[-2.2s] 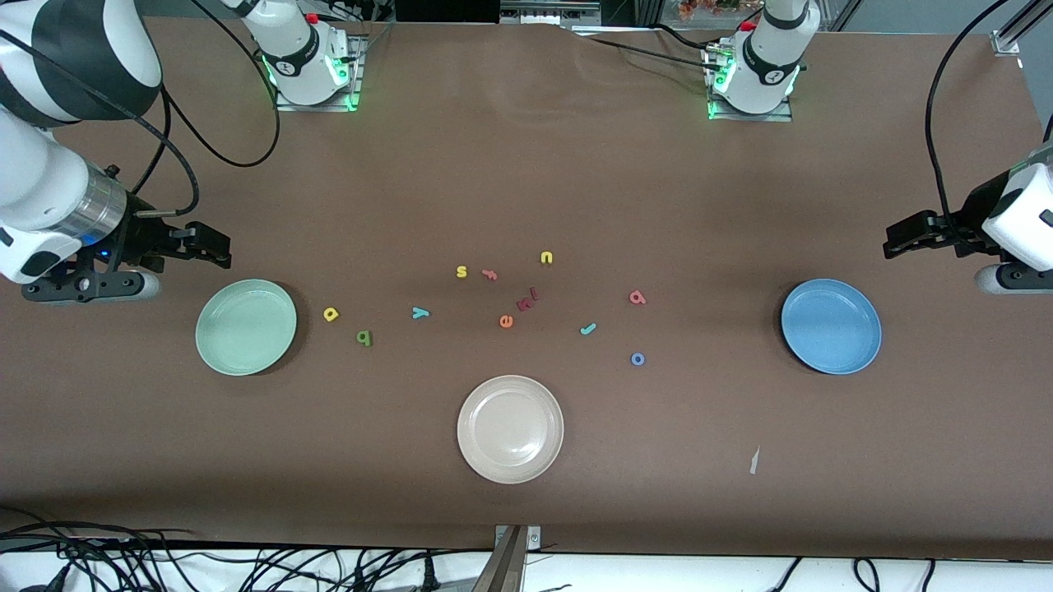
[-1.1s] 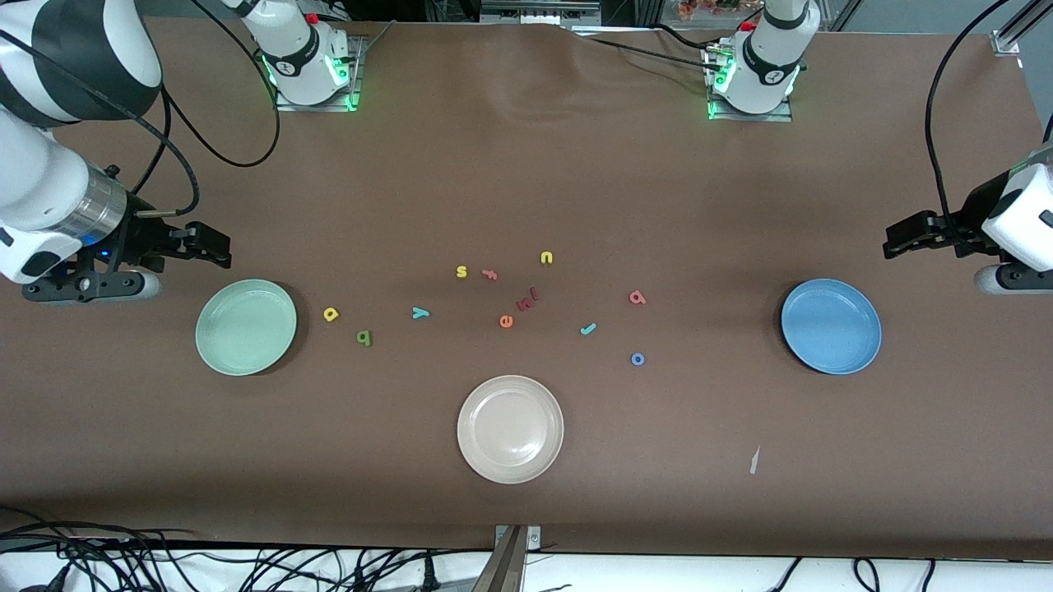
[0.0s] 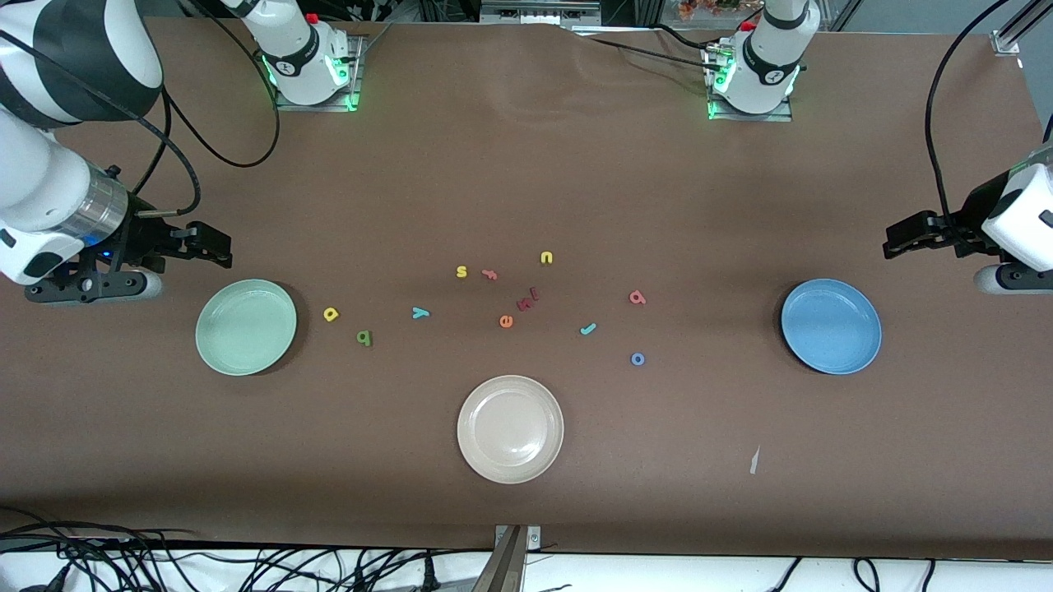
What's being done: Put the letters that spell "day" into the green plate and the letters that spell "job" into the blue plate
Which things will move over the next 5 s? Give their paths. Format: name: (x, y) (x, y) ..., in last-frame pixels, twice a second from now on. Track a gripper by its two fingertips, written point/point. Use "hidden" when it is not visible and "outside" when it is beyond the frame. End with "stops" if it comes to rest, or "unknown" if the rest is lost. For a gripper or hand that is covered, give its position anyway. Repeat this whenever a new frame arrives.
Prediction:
yellow letter d: (331, 314) hidden hidden hidden (331, 314) (331, 314) (333, 314) (335, 314) (318, 315) (272, 316) (267, 326)
robot's left gripper: (884, 248)/(951, 246) (884, 249)/(951, 246) (884, 249)/(951, 246) (884, 249)/(951, 246) (874, 250)/(941, 249) (760, 280)/(816, 286) (724, 286)/(782, 298) (664, 296)/(719, 308) (633, 308)/(684, 318) (628, 293)/(674, 301) (628, 285)/(673, 291)
robot's right gripper: (166, 266)/(227, 261) (218, 292)/(274, 285) (262, 322)/(311, 314) (305, 327)/(348, 315) (319, 314)/(358, 297) (315, 313)/(352, 295) (324, 313)/(349, 300) (328, 312)/(342, 305) (325, 313)/(336, 307) (265, 317)/(278, 310) (265, 322)/(295, 307)

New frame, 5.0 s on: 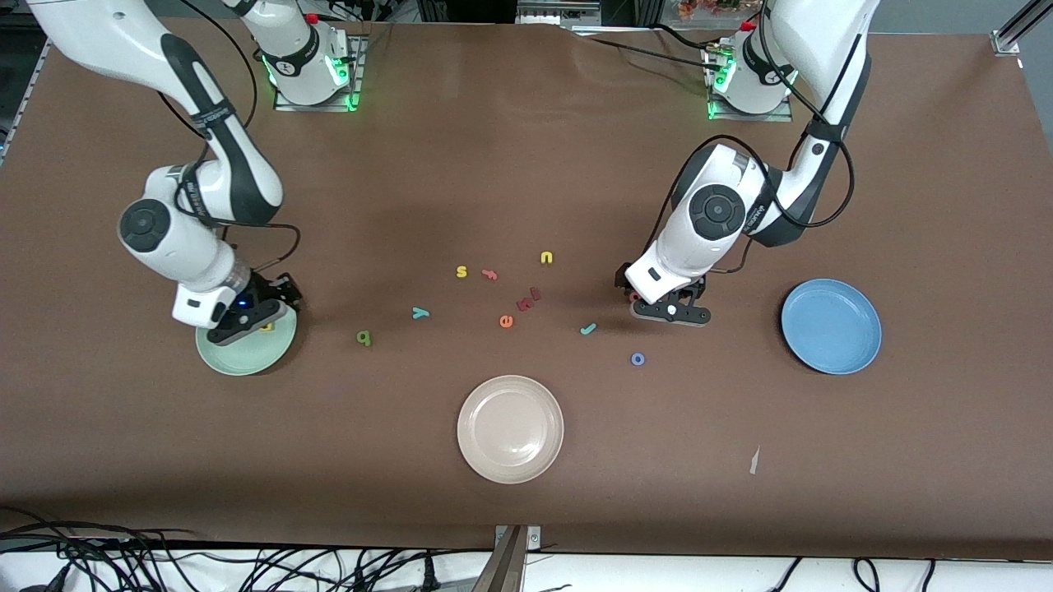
green letter a: (364, 337) (364, 337) (364, 337) (364, 337) (364, 337) (365, 338) (366, 340) (340, 343) (284, 350) (235, 355) (235, 355)
robot's right gripper: (264, 322)/(294, 307) (326, 329)/(356, 316) (345, 335)/(372, 323) (349, 335)/(370, 326) (350, 335)/(367, 328) (354, 334)/(371, 327) (357, 335)/(369, 330) (351, 338)/(362, 333) (246, 325)/(260, 318) (233, 316)/(270, 301) (370, 308)/(406, 301)

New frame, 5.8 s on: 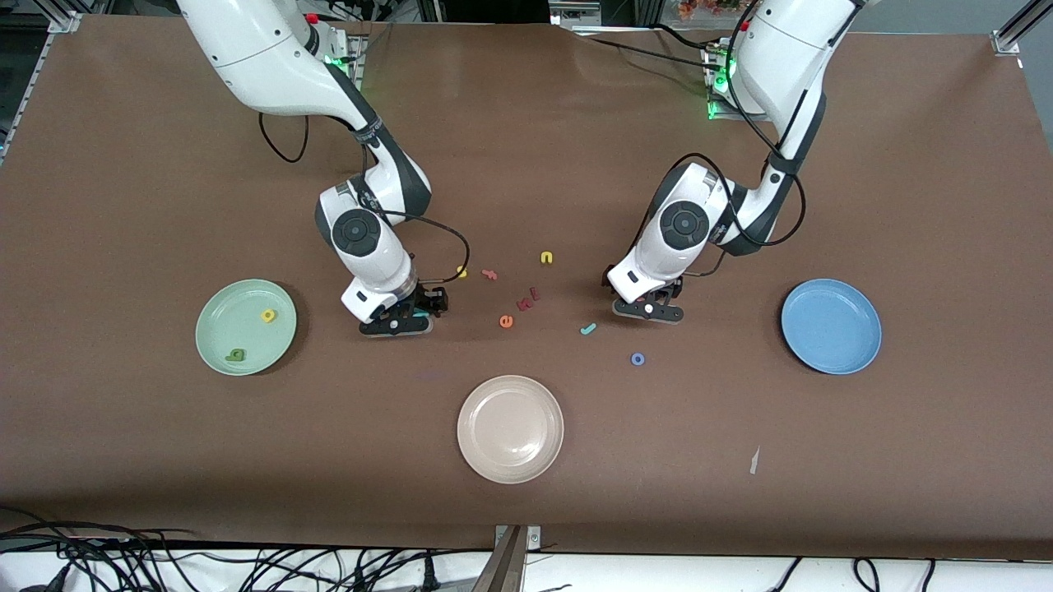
teal letter y: (420, 312) hidden hidden hidden hidden (229, 327) (216, 329) stops
robot's right gripper: (403, 313)/(436, 311) (411, 315)/(431, 313) (412, 315)/(430, 314) (404, 320)/(420, 318) (294, 333)/(312, 327) (194, 315)/(225, 303) (185, 311)/(237, 298) (144, 274)/(206, 266) (109, 220)/(178, 211) (126, 231)/(191, 224) (126, 236)/(191, 230)

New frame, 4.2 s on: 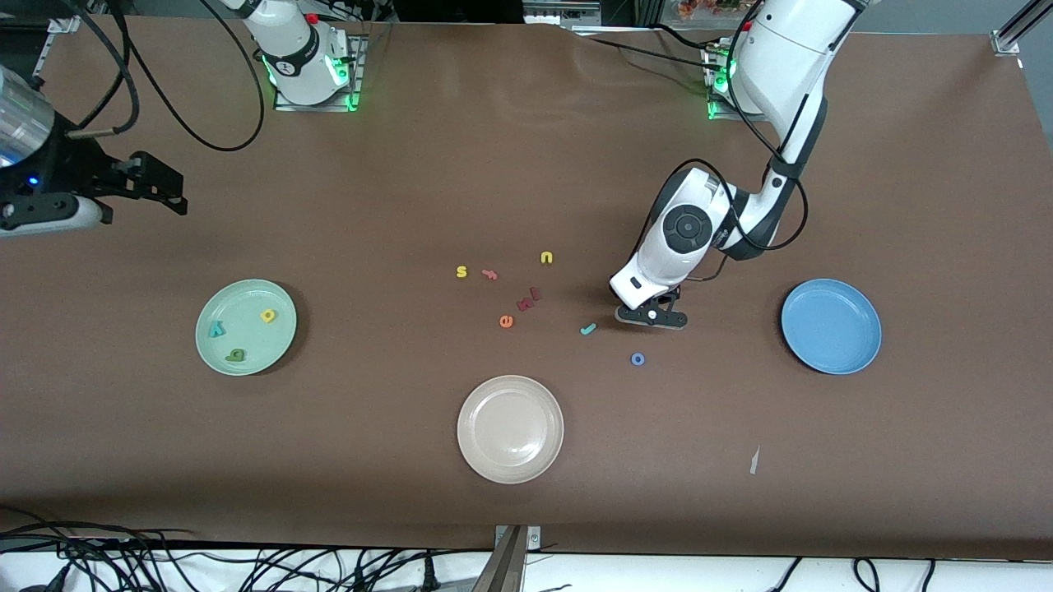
robot's left gripper: (628, 293)/(644, 295) (625, 295)/(646, 297) (623, 296)/(647, 299) (628, 298)/(646, 300) (631, 299)/(645, 301) (637, 304)/(650, 306) (688, 319)/(702, 322) (769, 321)/(783, 326) (832, 320)/(846, 327) (839, 321)/(868, 335) (820, 327)/(866, 350)
robot's right gripper: (113, 217)/(181, 209) (124, 236)/(189, 230) stops

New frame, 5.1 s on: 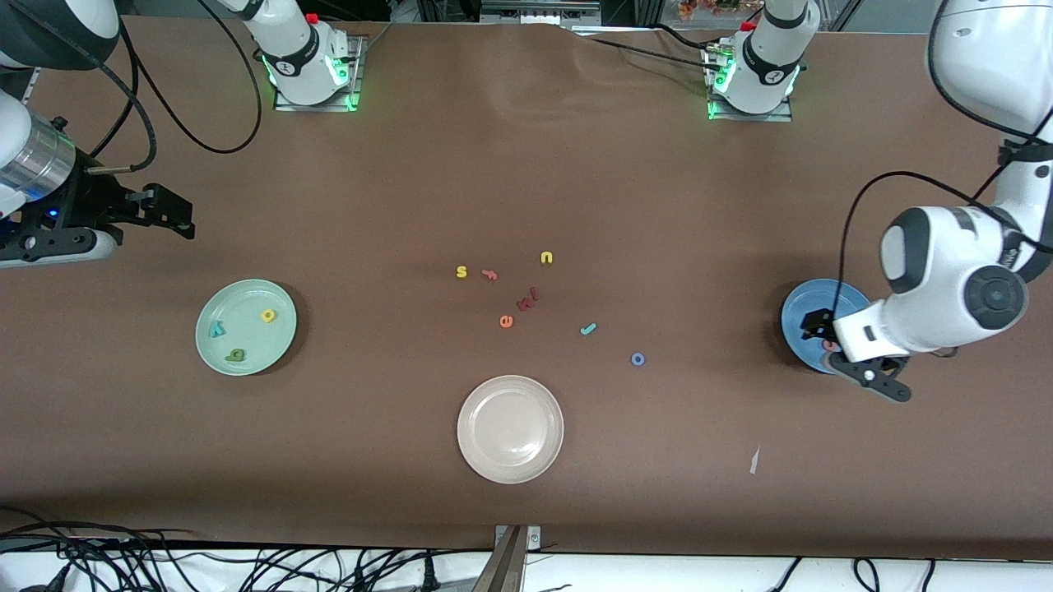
robot's left gripper: (811, 328)/(857, 351) (749, 324)/(794, 345) (695, 315)/(741, 333) (660, 309)/(707, 326) (650, 308)/(698, 324) (635, 303)/(681, 317) (626, 308)/(673, 316) (618, 310)/(664, 316) (600, 337)/(644, 335) (577, 323)/(619, 324) (575, 317)/(617, 325)

